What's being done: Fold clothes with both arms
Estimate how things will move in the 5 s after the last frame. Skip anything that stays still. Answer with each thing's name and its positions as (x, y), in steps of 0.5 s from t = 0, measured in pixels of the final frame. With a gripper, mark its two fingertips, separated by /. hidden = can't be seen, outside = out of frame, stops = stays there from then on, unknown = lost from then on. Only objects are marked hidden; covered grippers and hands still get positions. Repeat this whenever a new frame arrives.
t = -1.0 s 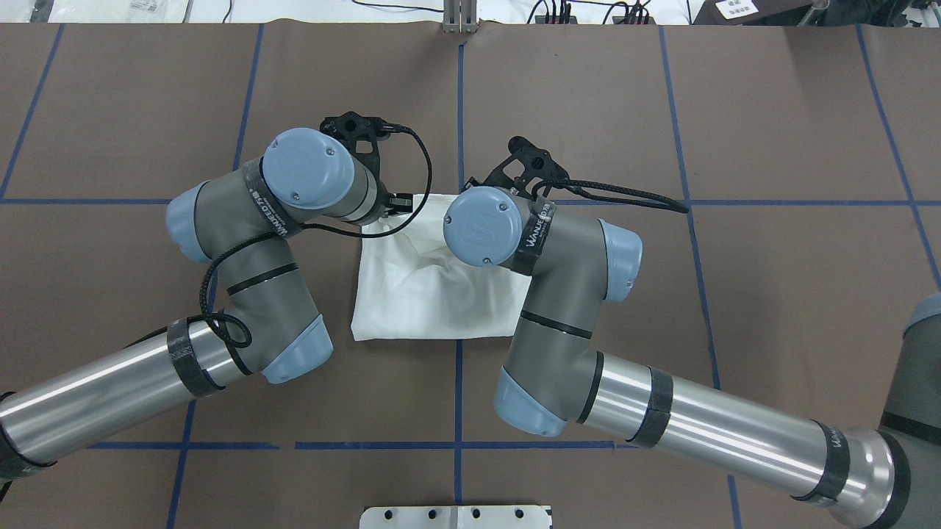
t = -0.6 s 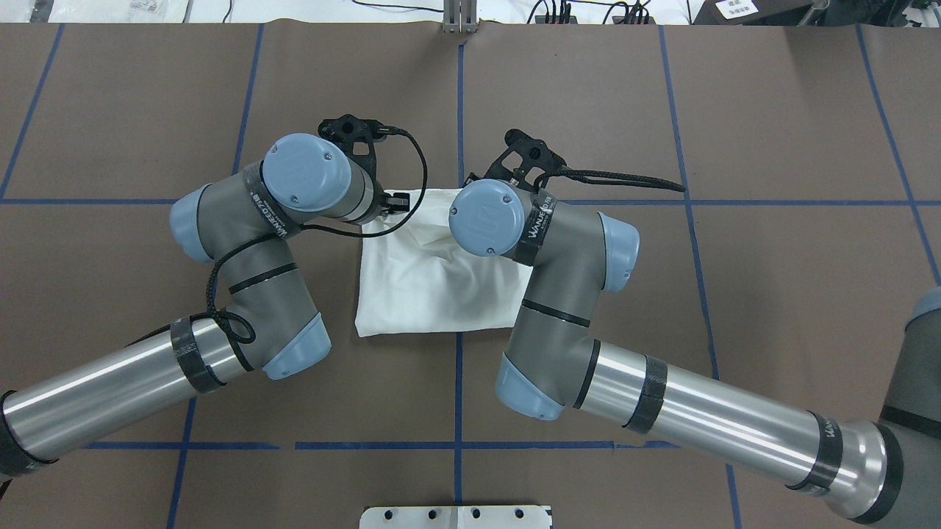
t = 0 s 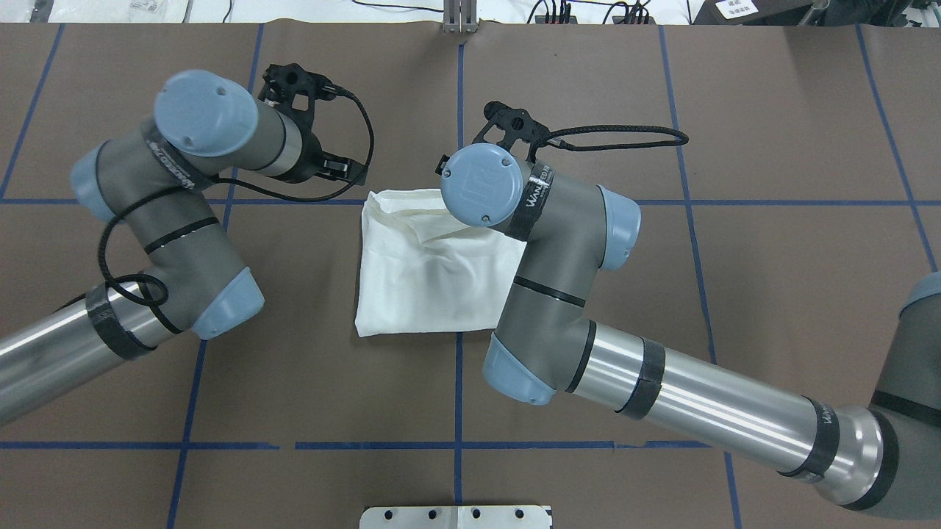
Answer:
robot's left gripper: (311, 167)/(360, 179) (282, 152)/(333, 169) (282, 152)/(333, 168) (282, 153)/(333, 169) (311, 185)/(363, 193) (351, 238)/(402, 247) (365, 208)/(415, 211) (295, 101)/(345, 105) (269, 60)/(321, 67) (202, 74)/(256, 94) (7, 96)/(58, 125)
robot's right gripper: (465, 179)/(508, 201) (436, 227)/(488, 244) (470, 215)/(520, 225) (541, 141)/(589, 146) (532, 110)/(583, 115) (529, 114)/(582, 119) (535, 117)/(587, 122) (542, 122)/(594, 127) (539, 119)/(592, 124) (626, 110)/(686, 107) (821, 123)/(884, 111)

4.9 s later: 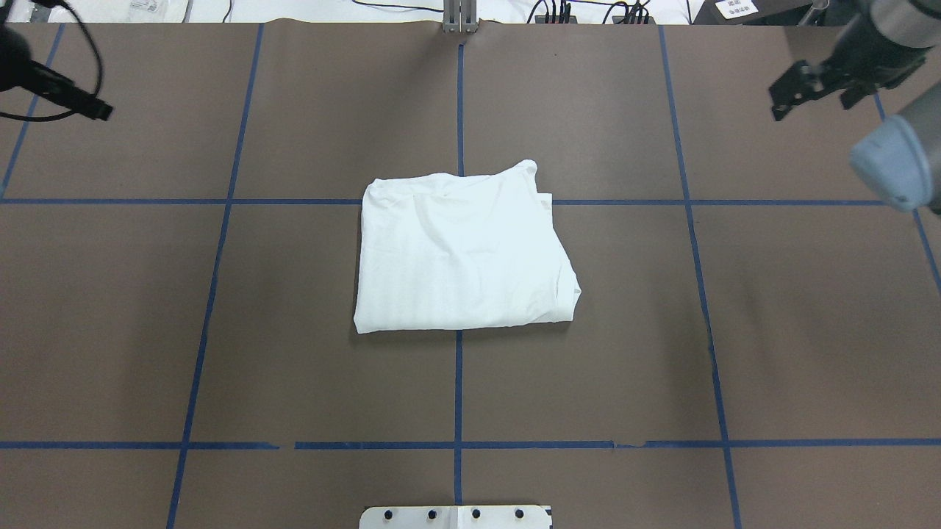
robot's left gripper: (60, 88)/(112, 116) outside outside outside outside outside outside outside outside outside outside
robot's right gripper: (773, 116)/(836, 106) outside outside outside outside outside outside outside outside outside outside

